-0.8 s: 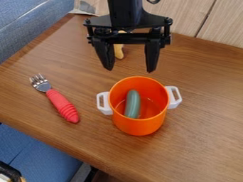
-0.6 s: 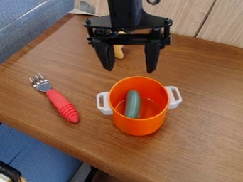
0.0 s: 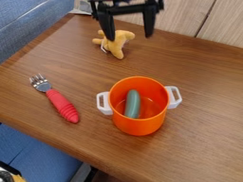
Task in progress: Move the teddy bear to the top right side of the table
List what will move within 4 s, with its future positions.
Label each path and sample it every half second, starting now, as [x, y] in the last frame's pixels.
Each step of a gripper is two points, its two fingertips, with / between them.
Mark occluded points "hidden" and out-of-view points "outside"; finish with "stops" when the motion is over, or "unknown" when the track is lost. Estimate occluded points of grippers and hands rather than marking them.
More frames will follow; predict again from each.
tan plush teddy bear: [114, 43] [114, 43] [114, 43] [114, 43] [116, 44] [128, 23] [179, 16] [197, 33] [208, 43]
black robot gripper: [111, 40]/[148, 37] [102, 28]/[133, 23] [104, 34]/[131, 30] [106, 40]/[129, 38] [109, 46]/[130, 44] [122, 22]/[140, 18] [172, 14]/[191, 11] [192, 32]/[210, 28] [204, 42]/[221, 39]

